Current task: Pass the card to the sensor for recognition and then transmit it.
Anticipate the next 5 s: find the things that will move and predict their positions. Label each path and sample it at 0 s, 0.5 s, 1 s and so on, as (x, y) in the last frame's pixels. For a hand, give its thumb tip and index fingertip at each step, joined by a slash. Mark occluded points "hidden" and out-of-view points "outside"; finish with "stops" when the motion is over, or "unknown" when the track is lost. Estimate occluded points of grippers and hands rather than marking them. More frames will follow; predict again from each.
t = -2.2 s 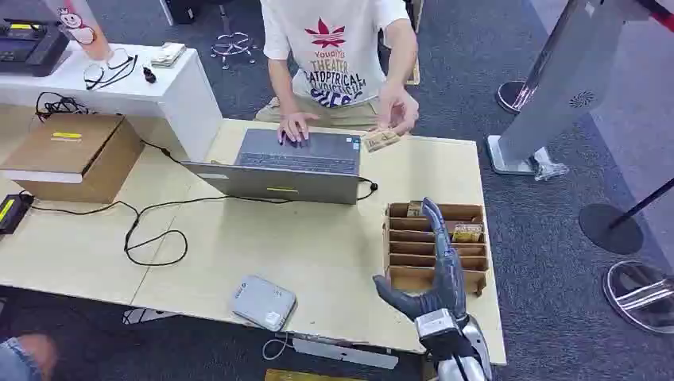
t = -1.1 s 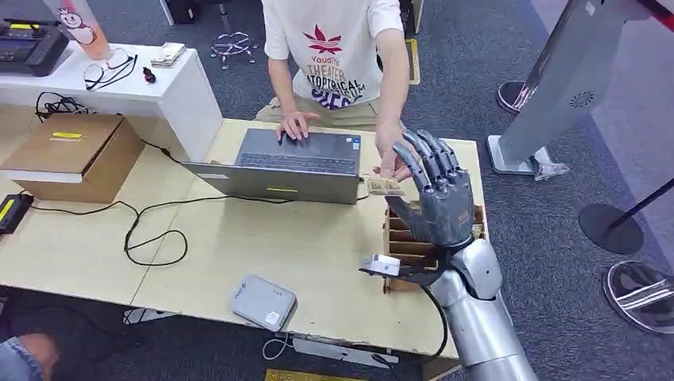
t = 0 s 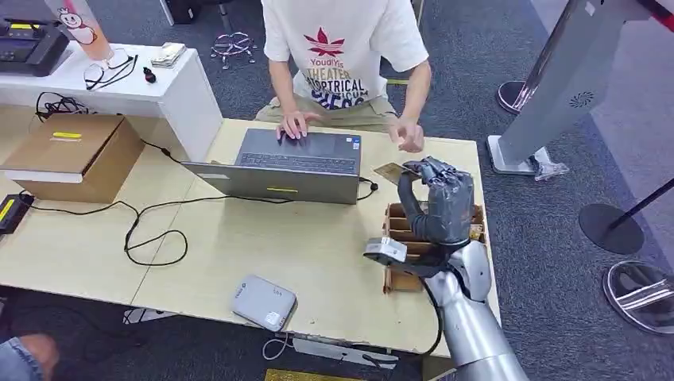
yellow hotel card: (397, 174) (371, 219) (316, 288) (286, 335) (275, 319) (273, 320) (276, 323) (281, 322) (296, 300) (298, 301) (286, 294)
robot hand: (405, 177)/(405, 165) (383, 215)/(384, 202) (329, 275)/(325, 261) (295, 318)/(291, 303) (283, 305)/(280, 291) (281, 306)/(279, 293) (283, 311)/(281, 298) (289, 311)/(287, 297) (303, 291)/(301, 278) (305, 292)/(303, 279) (296, 285)/(295, 272)
human hand on the left: (319, 117)/(305, 136) (300, 118)/(284, 132) (275, 119)/(256, 131) (269, 114)/(261, 120) (269, 119)/(260, 124) (270, 119)/(261, 124) (290, 118)/(283, 125) (315, 117)/(311, 125) (317, 115)/(313, 124) (318, 118)/(313, 126) (294, 115)/(284, 119)
human hand on the right: (395, 140)/(403, 147) (378, 135)/(390, 148) (357, 125)/(372, 143) (374, 122)/(380, 128) (373, 127)/(381, 133) (373, 127)/(381, 133) (345, 120)/(350, 128) (310, 108)/(311, 122) (311, 102)/(310, 116) (314, 104)/(314, 118) (361, 113)/(362, 123)

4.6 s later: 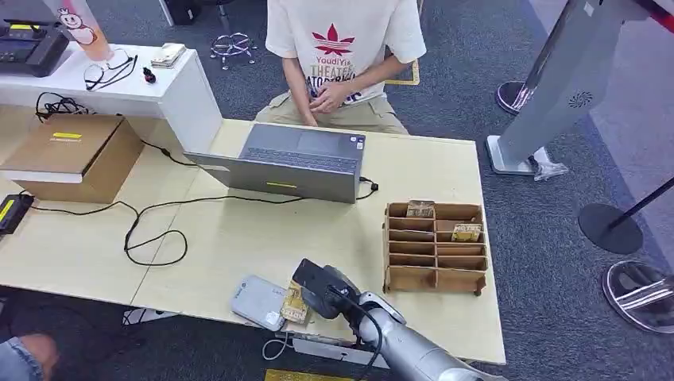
yellow hotel card: (298, 302) (282, 292) (332, 195) (407, 122) (404, 114) (369, 107) (410, 130) (414, 153) (416, 153) stops
robot hand: (305, 293)/(303, 280) (293, 282)/(292, 269) (352, 190)/(355, 176) (426, 124)/(434, 111) (415, 120)/(420, 107) (386, 155)/(414, 109) (394, 172)/(450, 117) (418, 186)/(489, 130) (444, 236)/(501, 179) (463, 285)/(503, 230) (453, 296)/(483, 245)
human hand on the left: (318, 119)/(314, 127) (285, 114)/(274, 116) (283, 115)/(274, 120) (281, 115)/(274, 121) (282, 115)/(274, 121) (282, 115)/(274, 121) (298, 102)/(290, 109) (319, 117)/(312, 132) (323, 120)/(315, 139) (322, 118)/(312, 137) (304, 115)/(293, 127)
human hand on the right: (315, 95)/(311, 108) (377, 119)/(381, 128) (366, 77)/(364, 91) (385, 98)/(374, 124) (381, 109)/(384, 129) (373, 104)/(373, 117) (408, 130)/(413, 140) (410, 150)/(413, 164) (411, 154)/(417, 163) (415, 151)/(424, 157) (413, 142)/(422, 155)

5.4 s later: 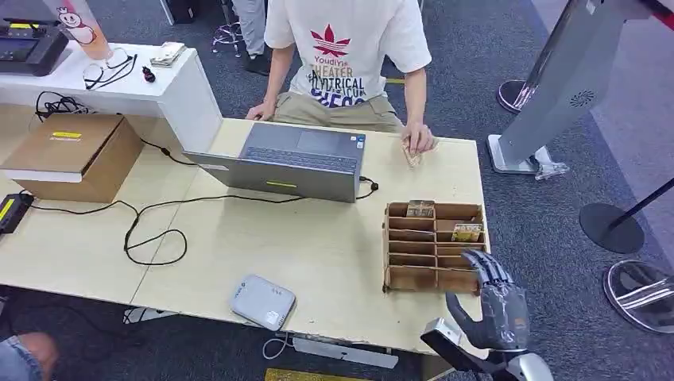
yellow hotel card: (412, 153) (409, 149) (407, 150) (410, 150) (409, 149) (409, 150) (428, 147) hidden hidden hidden hidden
yellow hotel card: (467, 235) (467, 235) (467, 234) (468, 233) (468, 233) (470, 229) (474, 202) (459, 166) (418, 152) (385, 155) (373, 159)
robot hand: (450, 296)/(465, 254) (450, 291)/(463, 253) (455, 280)/(462, 255) (458, 267)/(460, 258) (457, 257)/(461, 247) (457, 235)/(463, 224) (462, 199)/(465, 188) (447, 163)/(451, 150) (406, 147)/(409, 134) (375, 151)/(377, 138) (364, 159)/(364, 144)
human hand on the right: (404, 142)/(413, 154) (405, 146)/(414, 155) (403, 144)/(412, 156) (403, 149)/(412, 157) (403, 148)/(412, 156) (404, 146)/(414, 153) (423, 141)/(433, 148) (480, 168)/(490, 178) (505, 222)/(518, 231) (466, 188)/(478, 212) (407, 150)/(415, 174)

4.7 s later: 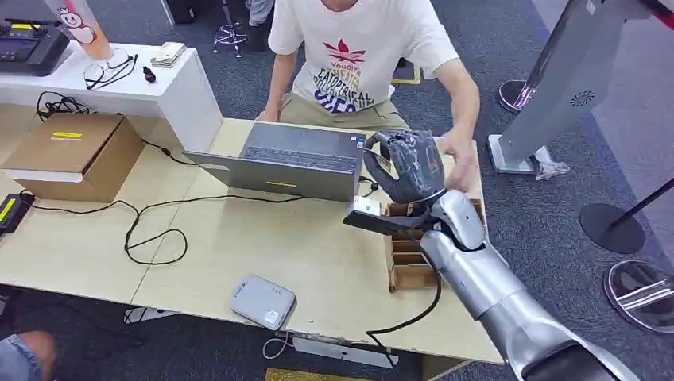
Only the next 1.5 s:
robot hand: (368, 155)/(369, 142) (361, 162)/(362, 146) (355, 178)/(358, 124) (360, 200)/(392, 130)
human hand on the right: (440, 150)/(451, 186) (385, 150)/(391, 165) (408, 147)/(418, 158) (420, 146)/(429, 158)

